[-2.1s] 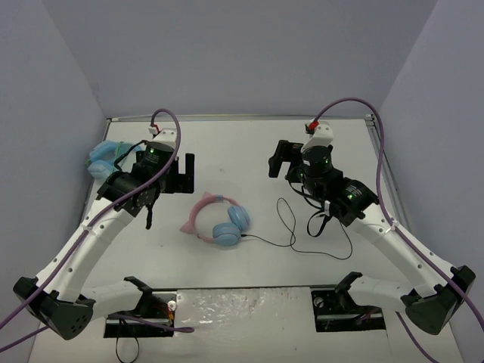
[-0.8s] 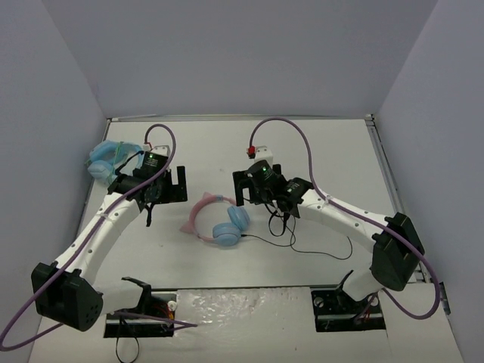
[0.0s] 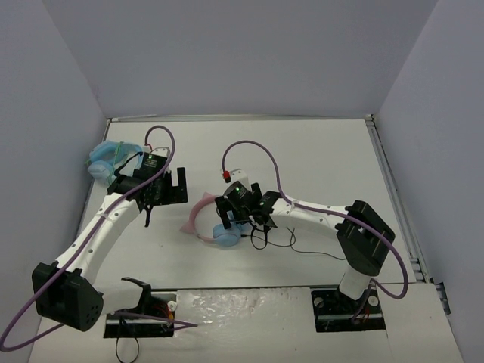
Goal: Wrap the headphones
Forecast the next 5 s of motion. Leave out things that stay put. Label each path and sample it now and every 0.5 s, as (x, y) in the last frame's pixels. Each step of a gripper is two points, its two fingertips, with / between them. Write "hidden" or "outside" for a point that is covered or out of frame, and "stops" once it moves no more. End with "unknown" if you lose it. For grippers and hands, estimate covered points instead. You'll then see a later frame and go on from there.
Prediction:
pink and blue cat-ear headphones: (219, 222) (219, 222) (219, 222) (219, 222) (218, 221) (215, 217) (210, 213) (207, 210) (208, 209) (213, 208) (214, 208)
robot's left gripper: (155, 200)/(184, 198) (155, 200)/(184, 198) (155, 200)/(184, 198) (155, 201)/(184, 199) (157, 204)/(185, 202) (160, 205)/(188, 204) (165, 205)/(192, 205) (169, 206)/(192, 206) (176, 207)/(190, 207) (179, 208)/(190, 209) (182, 209)/(190, 209)
robot's right gripper: (227, 220)/(252, 210) (229, 219)/(250, 211) (232, 220)/(251, 214) (236, 220)/(248, 216) (234, 219)/(245, 213) (233, 214)/(244, 207) (224, 201)/(235, 194) (228, 204)/(238, 196) (227, 202)/(238, 193) (231, 200)/(241, 191) (232, 200)/(242, 191)

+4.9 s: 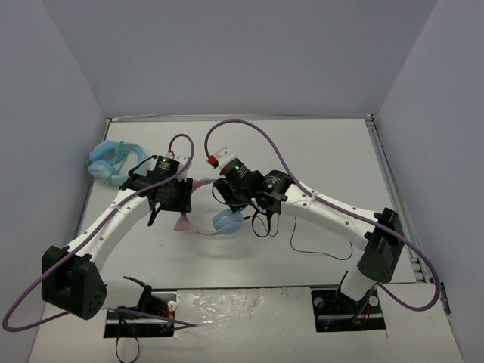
pink and blue cat-ear headphones: (214, 208) (213, 207) (212, 208) (211, 213) (201, 202) (198, 183) (198, 177) (198, 172) (196, 169) (195, 166) (194, 164)
black headphone cable: (299, 226) (299, 226) (299, 226) (299, 228) (297, 226) (296, 222) (296, 220) (295, 218) stops
robot's left gripper: (181, 208)/(190, 209) (185, 210)/(189, 210) (185, 210)/(188, 210) (182, 211)/(185, 211) (168, 202)/(171, 202) (164, 182)/(167, 182) (165, 181)/(168, 181) (165, 174)/(168, 174) (160, 174)/(164, 174) (161, 172)/(164, 171) (159, 169)/(163, 168)
robot's right gripper: (232, 200)/(242, 191) (232, 200)/(243, 191) (233, 201)/(243, 192) (222, 199)/(244, 182) (238, 189)/(263, 177) (246, 207)/(266, 197) (242, 193)/(262, 187) (243, 189)/(260, 184) (255, 182)/(269, 179) (256, 181)/(267, 179) (260, 179)/(266, 178)

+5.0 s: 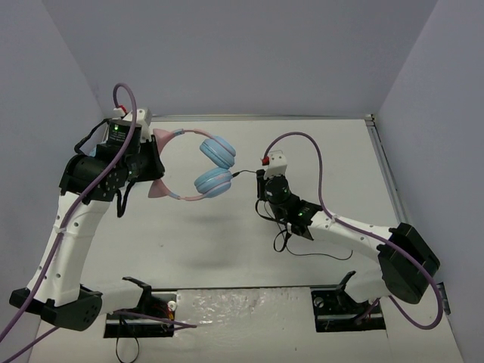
pink and blue cat-ear headphones: (194, 164) (194, 162) (195, 151) (198, 148) (198, 145) (196, 142) (193, 137) (193, 135) (194, 134) (194, 132) (198, 126)
black headphone cable: (293, 216) (293, 216) (290, 214) (288, 213) (288, 213) (287, 212) (285, 209) (281, 209) (277, 208) (272, 206) (257, 202)
robot's left gripper: (159, 169)/(163, 169) (158, 167)/(162, 166) (159, 155)/(163, 154) (163, 153)/(167, 153) (163, 150)/(167, 149) (162, 148)/(165, 147) (160, 145)/(164, 144) (162, 147)/(166, 146) (163, 148)/(166, 147) (169, 144)/(172, 142) (185, 144)/(187, 142)
robot's right gripper: (260, 179)/(266, 177) (261, 177)/(267, 176) (258, 176)/(264, 175) (255, 178)/(261, 176) (254, 187)/(260, 185) (255, 197)/(261, 195) (253, 200)/(255, 199) (250, 203)/(255, 202) (242, 193)/(247, 192) (241, 198)/(243, 198) (234, 213)/(235, 213)

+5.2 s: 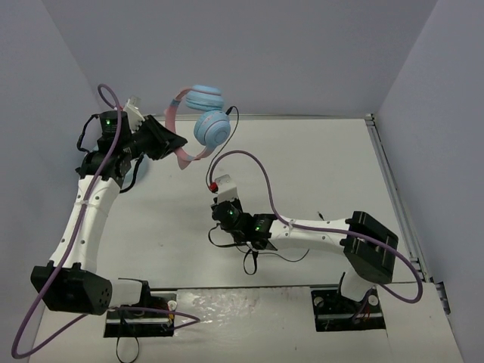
pink and blue cat-ear headphones: (200, 124) (198, 131) (195, 145) (199, 159) (210, 172) (223, 184) (226, 199) (229, 208) (231, 210) (232, 212) (233, 216)
black headphone cable: (250, 200) (248, 205) (246, 212) (247, 211) (249, 206) (250, 204) (253, 204) (258, 204) (257, 204) stops
robot's left gripper: (184, 143)/(186, 141) (177, 147)/(179, 145) (170, 158)/(172, 157) (170, 169)/(173, 168) (181, 181)/(184, 180) (196, 190)/(199, 189) (199, 197)/(202, 197) (204, 202)/(207, 202) (206, 203)/(209, 204) (209, 205)/(212, 206) (211, 208)/(213, 209)
robot's right gripper: (223, 209)/(224, 208) (228, 214)/(229, 213) (236, 214)/(237, 214) (240, 194)/(241, 194) (246, 176)/(247, 176) (248, 168)/(250, 168) (268, 157)/(270, 156) (268, 156)/(269, 155) (256, 161)/(257, 161) (253, 161)/(255, 160) (252, 160)/(253, 159)

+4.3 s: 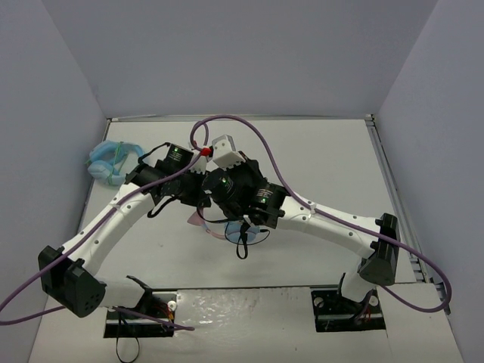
pink and blue cat-ear headphones: (231, 211) (233, 214) (234, 217) (235, 219) (235, 219) (234, 219) (231, 219) (231, 216) (233, 209) (232, 203) (234, 198)
black headphone cable: (256, 204) (256, 207) (256, 209) (258, 210) (261, 211) (264, 211) (267, 212) (267, 210) (268, 206) (267, 202) (267, 199)
robot's left gripper: (207, 204)/(210, 204) (210, 207)/(213, 208) (208, 207)/(211, 208) (207, 206)/(211, 207) (209, 206)/(212, 208) (210, 203)/(213, 205) (208, 201)/(212, 203) (209, 197)/(212, 199) (213, 189)/(216, 190) (215, 180)/(218, 182) (215, 175)/(218, 176)
robot's right gripper: (254, 162)/(256, 161) (253, 160)/(254, 160) (255, 160)/(256, 160) (256, 162)/(258, 161) (264, 156)/(266, 155) (263, 161)/(265, 160) (264, 162)/(266, 162) (268, 161)/(269, 160) (271, 158)/(273, 157) stops

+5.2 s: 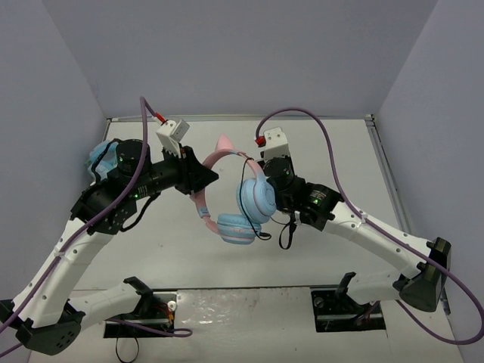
pink and blue cat-ear headphones: (235, 194) (236, 181) (236, 169) (238, 158) (239, 147) (234, 138) (229, 137) (219, 152) (206, 165) (208, 165) (211, 157)
black headphone cable: (268, 197) (265, 188) (263, 180) (263, 173) (264, 168) (258, 164) (251, 163) (237, 168) (223, 177) stops
robot's left gripper: (215, 173)/(218, 174) (216, 159)/(219, 161) (215, 149)/(217, 150) (215, 141)/(218, 142) (216, 132)/(219, 132) (212, 125)/(215, 125) (209, 124)/(211, 124) (204, 131)/(206, 132) (195, 132)/(197, 134) stops
robot's right gripper: (273, 161)/(275, 160) (276, 166)/(280, 165) (278, 169)/(281, 168) (272, 176)/(274, 175) (265, 181)/(267, 181) (261, 186)/(263, 186) (255, 192)/(257, 191) (243, 176)/(245, 175) (239, 172)/(242, 170) (237, 172)/(241, 171) (237, 178)/(239, 178)

